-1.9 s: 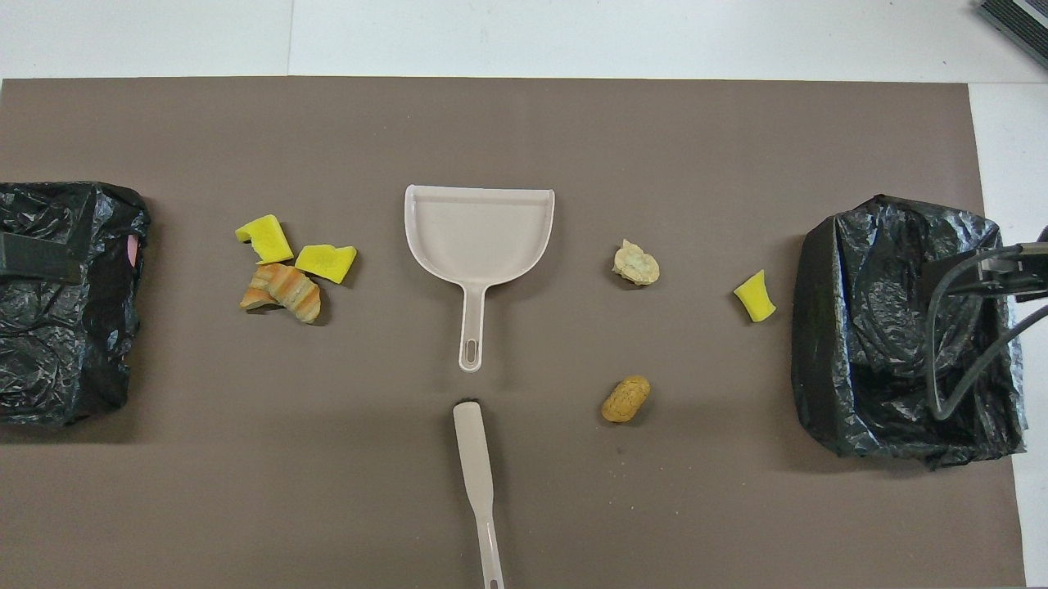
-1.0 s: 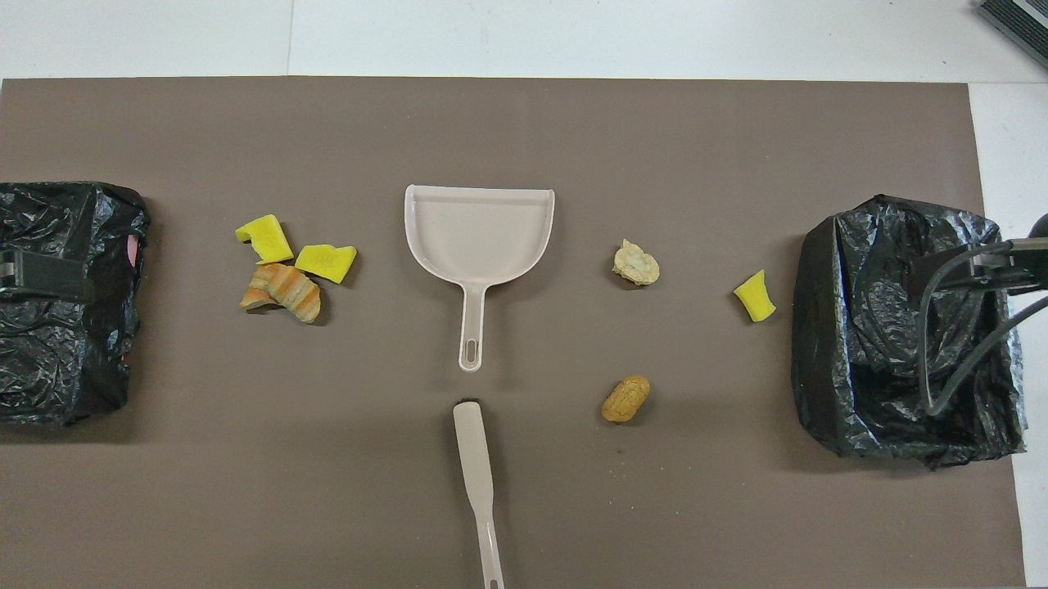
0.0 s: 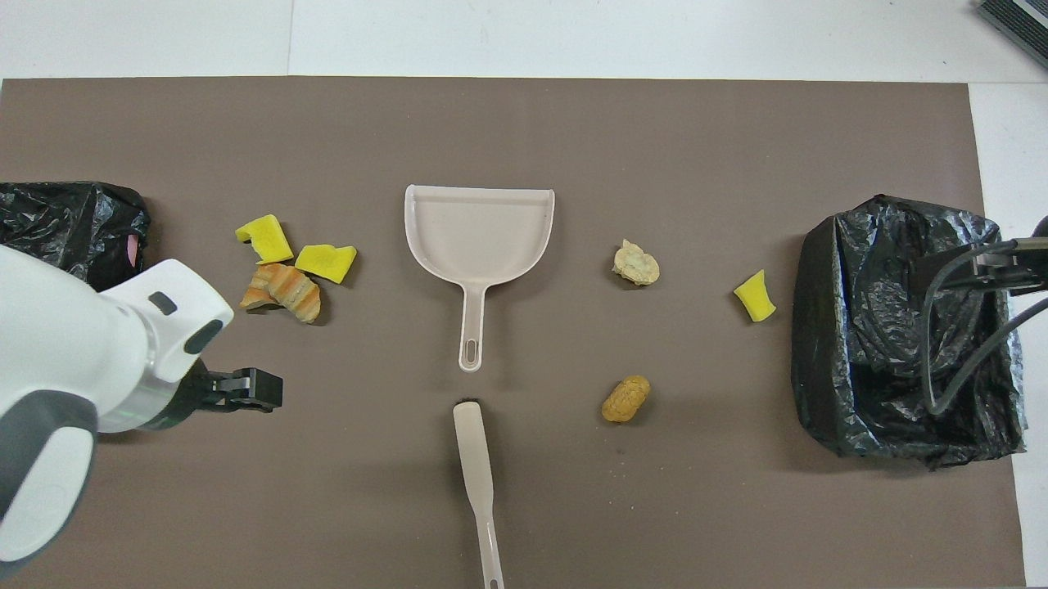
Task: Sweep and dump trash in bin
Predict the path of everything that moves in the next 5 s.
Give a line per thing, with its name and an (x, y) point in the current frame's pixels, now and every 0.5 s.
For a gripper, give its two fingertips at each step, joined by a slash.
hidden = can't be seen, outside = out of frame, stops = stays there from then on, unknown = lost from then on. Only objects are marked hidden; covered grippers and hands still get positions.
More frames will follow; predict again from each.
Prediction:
beige hand brush: (480, 494) (480, 494) (480, 494) (480, 494) (480, 494) (478, 495) (453, 492) (391, 460) (287, 401) (188, 353) (155, 332)
robot's left gripper: (261, 400)/(174, 407) (385, 440)/(305, 451) (491, 500)/(422, 513) (519, 534)/(455, 548) (523, 538)/(460, 551) (504, 543)/(475, 548) (477, 548)/(460, 551) (412, 510)/(393, 513) (295, 451)/(275, 455) (192, 405)/(173, 408) (148, 379)/(130, 382)
robot's right gripper: (1008, 285)/(918, 284) (957, 269)/(870, 274) (896, 278)/(816, 288) (818, 278)/(745, 292) (765, 270)/(695, 282) (758, 268)/(687, 279) (746, 270)/(675, 280) (710, 263)/(640, 271) (614, 270)/(546, 272) (523, 311)/(460, 310) (505, 318)/(449, 318)

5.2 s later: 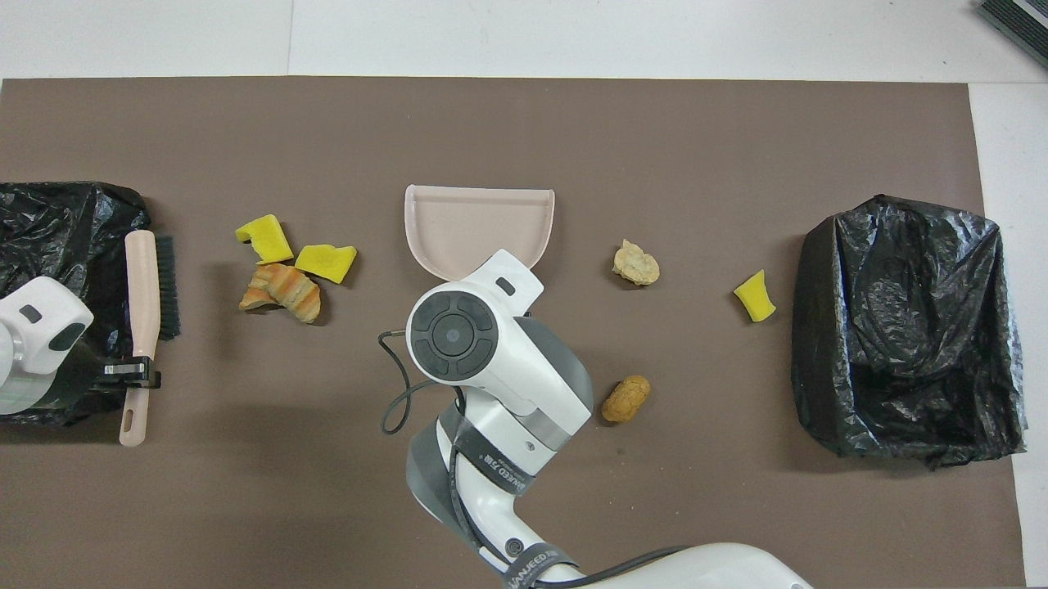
beige dustpan: (478, 250) (478, 250) (475, 248) (500, 222) (534, 229) (524, 276) (515, 312) (511, 322) stops
beige hand brush: (144, 326) (154, 329) (154, 329) (162, 322) (200, 324) (257, 330) (297, 329) (211, 286) (196, 263) (206, 257) (264, 276)
yellow sponge piece: (264, 237) (264, 237) (264, 237) (264, 237) (264, 237) (272, 236) (291, 237) (262, 236) (262, 236) (262, 236) (307, 240)
yellow sponge piece: (326, 262) (326, 262) (326, 262) (326, 262) (326, 262) (338, 260) (372, 254) stops
striped bread piece: (264, 288) (264, 288) (264, 288) (264, 288) (265, 287) (284, 287) (332, 290) stops
striped bread piece: (295, 293) (295, 293) (295, 293) (295, 293) (295, 293) (313, 293) (363, 293) stops
robot's left gripper: (151, 378)/(133, 381) (161, 379)/(143, 382) (162, 380)/(144, 382) (180, 366)/(163, 372) (220, 365)/(203, 370) (276, 373)/(259, 377) (321, 373)/(304, 377) (229, 330)/(211, 335) (190, 309)/(171, 310) (202, 303)/(184, 301) (266, 321)/(249, 320)
robot's right gripper: (501, 321)/(447, 323) (498, 325)/(454, 328) (486, 322)/(466, 324) (535, 292)/(513, 298) (607, 282)/(589, 296) (614, 309)/(604, 328) (609, 314)/(606, 335) (599, 315)/(599, 336) stops

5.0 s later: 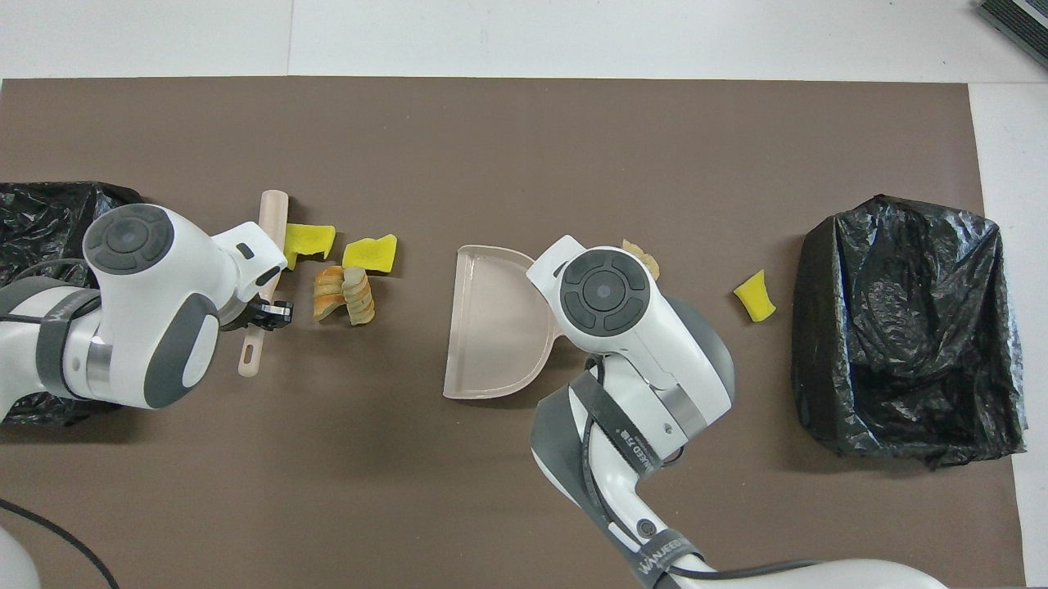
beige dustpan: (511, 322) (504, 322) (491, 322) (491, 322) (493, 313) (515, 300) (588, 286) (713, 274) (853, 277) (982, 297) (1032, 314)
beige hand brush: (265, 276) (340, 308) (407, 336) (425, 343) (386, 338) (352, 361) (384, 404) (435, 438) (456, 459) (462, 460) (467, 461)
yellow sponge piece: (308, 240) (379, 267) (447, 295) (458, 299) (454, 287) (469, 278) (540, 264) (660, 251) (795, 253) (919, 272) (945, 291)
yellow sponge piece: (372, 254) (423, 264) (490, 283) (494, 288) (498, 277) (522, 263) (595, 246) (716, 232) (851, 235) (976, 255) (1012, 270)
striped bread piece: (329, 293) (369, 311) (439, 335) (460, 340) (460, 333) (481, 322) (551, 311) (669, 300) (803, 303) (926, 320) (951, 333)
striped bread piece: (357, 294) (397, 310) (465, 339) (486, 342) (490, 332) (513, 319) (587, 306) (711, 295) (850, 298) (976, 317) (985, 333)
robot's left gripper: (268, 321)/(251, 320) (348, 352)/(331, 352) (415, 380)/(399, 380) (437, 387)/(421, 388) (401, 375)/(383, 377) (358, 408)/(339, 411) (392, 447)/(373, 449) (461, 491)/(443, 493) (473, 505)/(456, 506) (474, 504)/(457, 506) (485, 491)/(424, 501)
robot's right gripper: (599, 315)/(598, 335) (593, 315)/(592, 335) (579, 317)/(579, 338) (578, 318)/(577, 338) (584, 307)/(582, 328) (601, 297)/(599, 318) (686, 278)/(687, 301) (837, 263)/(836, 288) (986, 275)/(987, 300) outside outside

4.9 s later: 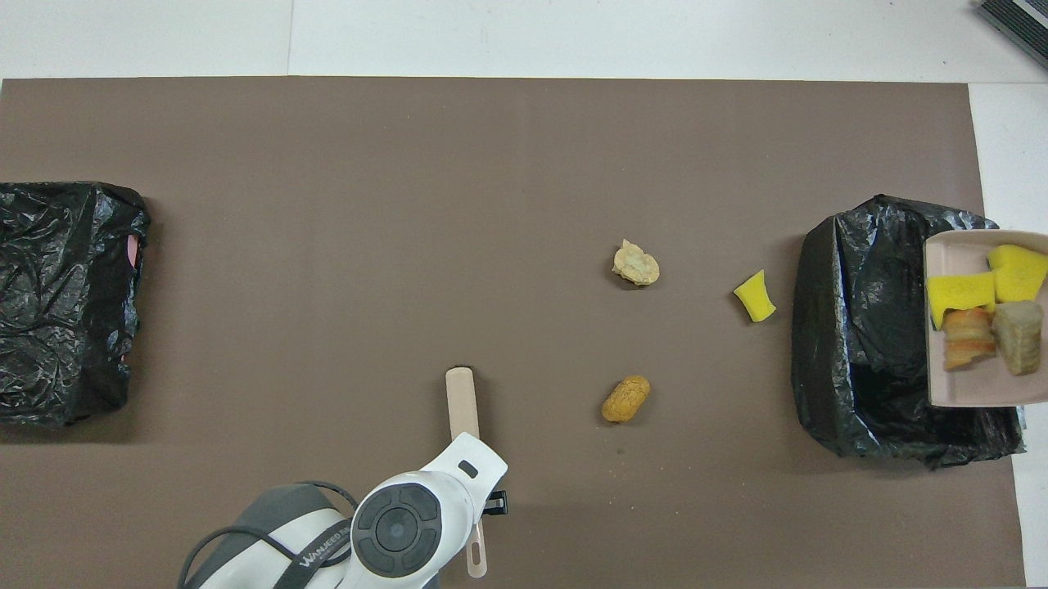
beige dustpan: (1032, 319) (1032, 301) (1032, 312) (1040, 306) (1040, 312) (1041, 310) (1035, 308) (996, 295) (944, 274) (860, 244) (742, 233)
yellow sponge piece: (960, 294) (902, 281) (904, 280) (904, 280) (904, 280) (904, 280) (904, 280) (904, 280) hidden (904, 280) (904, 280)
yellow sponge piece: (1019, 273) (994, 260) (988, 273) (996, 269) (994, 277) (960, 283) (926, 297) hidden (911, 363) stops
striped bread piece: (968, 337) (900, 323) (853, 342) (853, 342) (853, 342) (853, 342) (853, 342) (853, 342) (853, 342) (853, 342) hidden
striped bread piece: (1019, 335) (889, 326) (886, 324) (886, 324) (886, 324) (886, 324) (886, 324) (886, 324) hidden (886, 324) hidden
robot's left gripper: (485, 498)/(437, 505) (456, 446)/(394, 462) (377, 400)/(315, 418) (298, 404)/(234, 416) (221, 392)/(152, 402) (168, 354)/(92, 367) (124, 288)/(41, 300) (158, 271)/(73, 277) (86, 256)/outside (57, 291)/outside (58, 292)/outside
robot's right gripper: outside outside outside outside outside outside outside outside outside (973, 325)/(949, 343) (804, 333)/(779, 342)

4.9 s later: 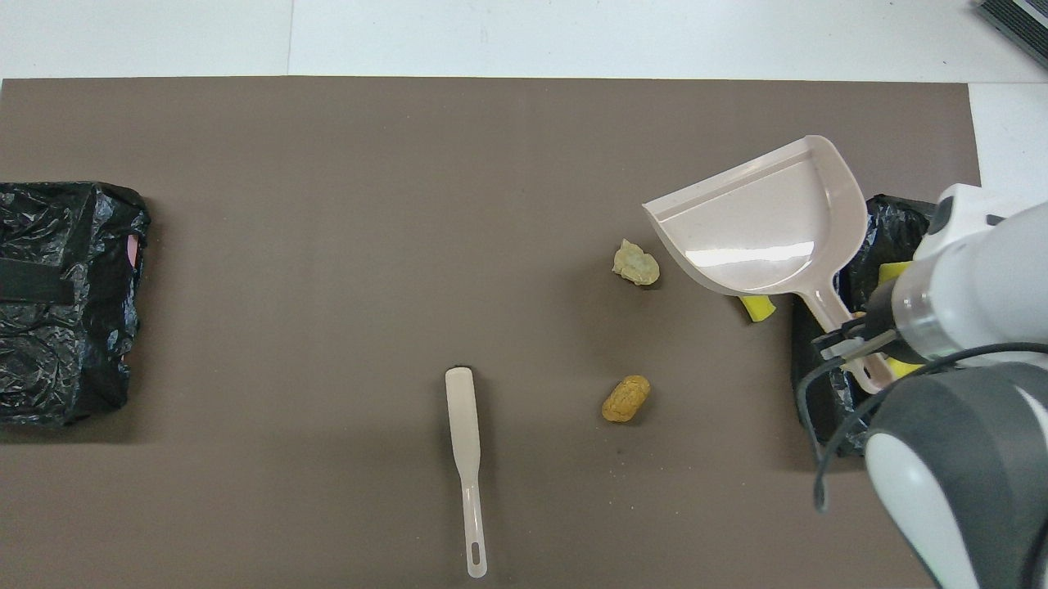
beige dustpan: (776, 232) (641, 234) (554, 232) (500, 230) (483, 227) (475, 226) stops
robot's right gripper: (850, 332)/(826, 343) (683, 332)/(659, 337) (555, 326)/(533, 326) (494, 309)/(474, 309) (492, 297)/(451, 297) (517, 296)/(451, 295) (527, 421)/(454, 424) (536, 497)/(465, 501) (500, 508)/(435, 511) (487, 508)/(449, 509) (479, 510)/(462, 510)

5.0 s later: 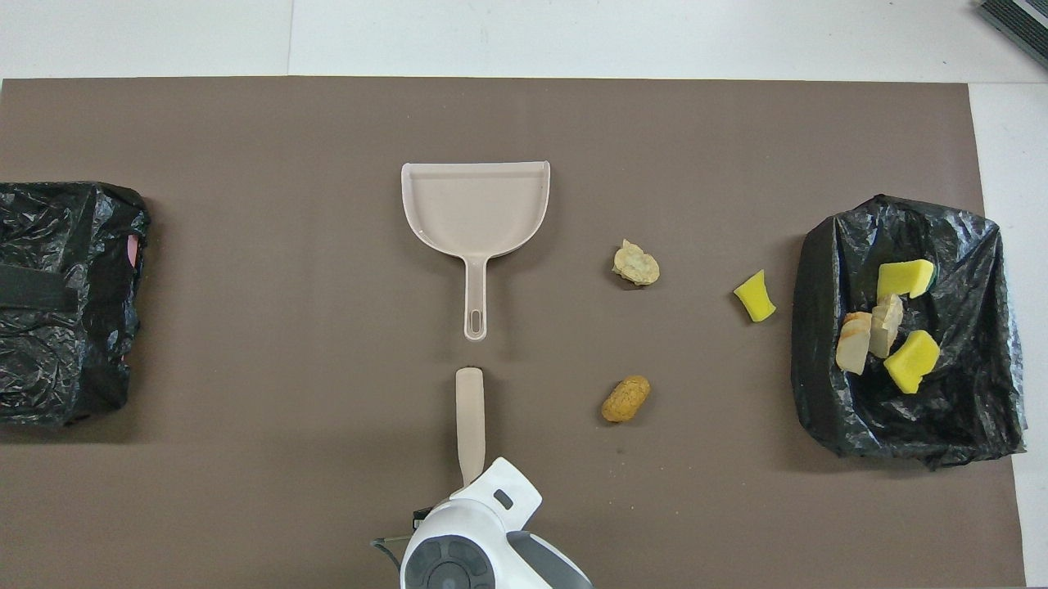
beige dustpan: (475, 226) (475, 226) (475, 226) (475, 226) (475, 226) (475, 226) (476, 226) (474, 221) (451, 206) (403, 219) (403, 288)
beige hand brush: (472, 463) (535, 426) (665, 369) (733, 348) (796, 327) (736, 326) (683, 322) (678, 307) (697, 307) (691, 317) (654, 314)
small yellow sponge piece: (755, 296) (755, 296) (755, 296) (755, 296) (753, 296) (705, 301) (659, 303) (638, 298) (639, 298) (639, 298) (620, 299)
pale crumpled food scrap: (635, 263) (635, 263) (635, 263) (635, 263) (635, 263) (635, 263) (629, 263) (610, 261) (609, 262) (609, 262) (598, 260)
robot's left gripper: (62, 300)/outside (143, 272)/(45, 275) (304, 252)/(223, 255) (421, 283)/(351, 283) (478, 279)/(415, 283) (504, 296)/(444, 298) (499, 300)/(456, 301) (481, 303)/(461, 302) (414, 291)/(395, 283) (319, 289)/(305, 272) (295, 328)/(289, 307)
robot's right gripper: (479, 510)/(462, 510) (545, 477)/(526, 475) (678, 419)/(658, 418) (799, 380)/(779, 380) (815, 374)/(796, 374) (779, 363)/(762, 364) (692, 371)/(676, 374) (699, 353)/(681, 355) (720, 356)/(703, 358) (712, 365)/(696, 367) (679, 358)/(664, 363)

